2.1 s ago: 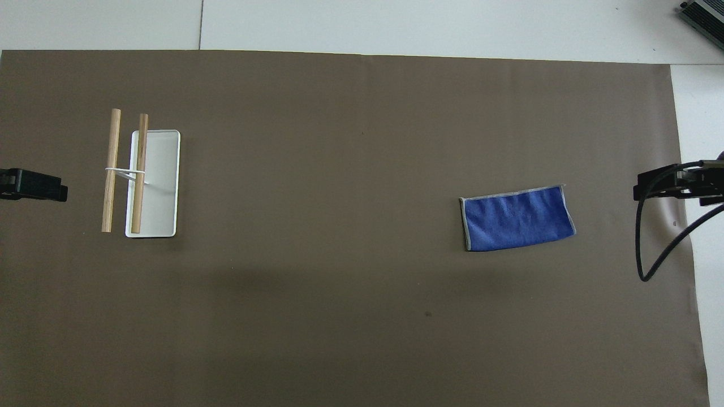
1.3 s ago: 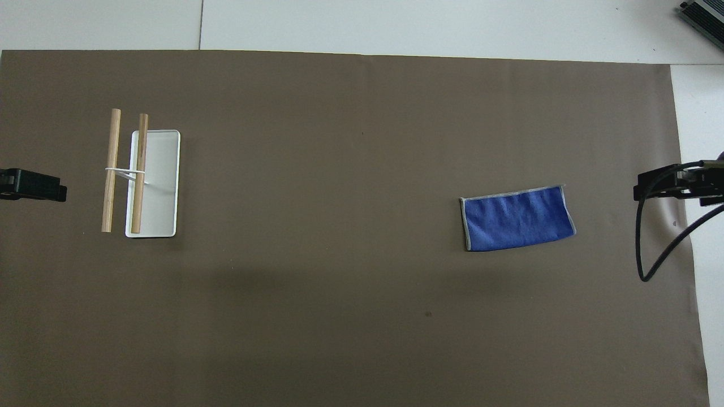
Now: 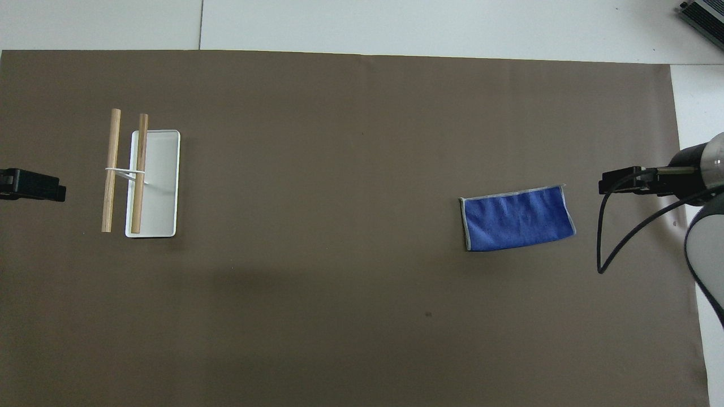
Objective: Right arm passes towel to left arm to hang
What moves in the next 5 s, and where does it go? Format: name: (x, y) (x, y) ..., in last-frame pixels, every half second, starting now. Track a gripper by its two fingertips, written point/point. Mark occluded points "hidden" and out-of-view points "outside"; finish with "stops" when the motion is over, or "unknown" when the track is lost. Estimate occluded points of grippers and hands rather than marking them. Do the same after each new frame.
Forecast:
blue towel: (517, 219) (517, 219) (517, 219) (517, 219) (515, 216) (497, 198) (487, 177) (470, 164) (424, 161) (360, 193) (342, 186)
robot's left gripper: (58, 193)/outside (58, 193)/outside (58, 193)/outside (58, 193)/outside (58, 193)/outside (58, 193)/outside (64, 194)/outside (91, 189)/(28, 204) (187, 169)/(152, 217) (258, 140)/(264, 201) (297, 170)/(306, 227)
robot's right gripper: (657, 189)/(602, 187) (581, 193)/(538, 198) (554, 204)/(516, 212) (549, 210)/(513, 217) (533, 211)/(526, 212) (517, 193)/(516, 193) (502, 169)/(500, 169) (487, 148)/(485, 146) (445, 140)/(445, 138) (384, 175)/(383, 173) (371, 166)/(371, 163)

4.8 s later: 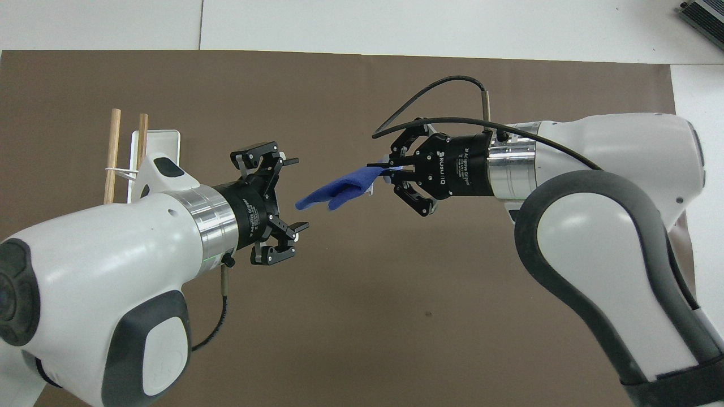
blue towel: (343, 188) (340, 181) (342, 179) (337, 179) (345, 179) (315, 173) (266, 168) (212, 165) (162, 149) (140, 147) (146, 150)
robot's left gripper: (291, 161)/(301, 220) (294, 168)/(305, 225) (292, 157)/(305, 211) (303, 162)/(313, 210) (314, 185)/(315, 188) (304, 175)/(304, 176) (231, 146)/(231, 147) (198, 150)/(197, 151) (146, 129)/(146, 129) (111, 115)/(110, 115) (129, 115)/(129, 116)
robot's right gripper: (370, 171)/(370, 169) (369, 165)/(369, 162) (370, 163)/(370, 160) (364, 162)/(364, 159) (364, 167)/(363, 154) (369, 183)/(366, 136) (417, 180)/(386, 139) (494, 158)/(446, 145) (563, 158)/(509, 150) (666, 176)/(606, 167) (698, 188)/(637, 177)

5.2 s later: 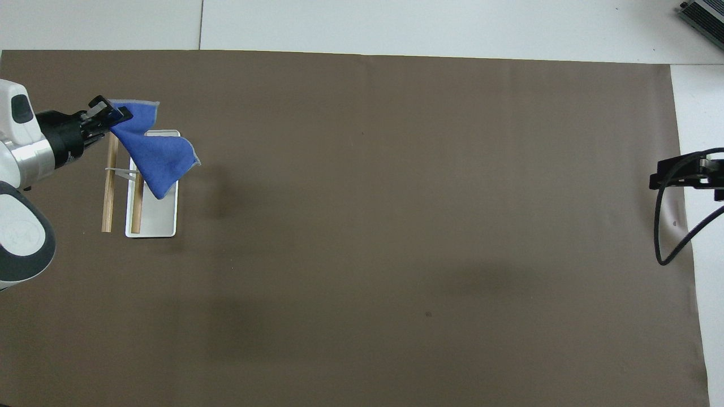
blue towel: (152, 148) (131, 144) (118, 144) (115, 151) (127, 162) (132, 170) (136, 171) stops
robot's left gripper: (125, 112)/(125, 113) (96, 107)/(95, 108) (69, 108)/(69, 109) (55, 125)/(54, 126) (72, 147)/(68, 151) (76, 149)/(56, 171) (70, 158)/(43, 180) (93, 194)/(60, 204) (45, 196)/(1, 208) (79, 193)/(18, 202) (84, 197)/(16, 204)
robot's right gripper: (716, 193)/(654, 182) (699, 195)/(638, 186) (693, 195)/(631, 189) (695, 199)/(632, 192) (695, 209)/(632, 202) stops

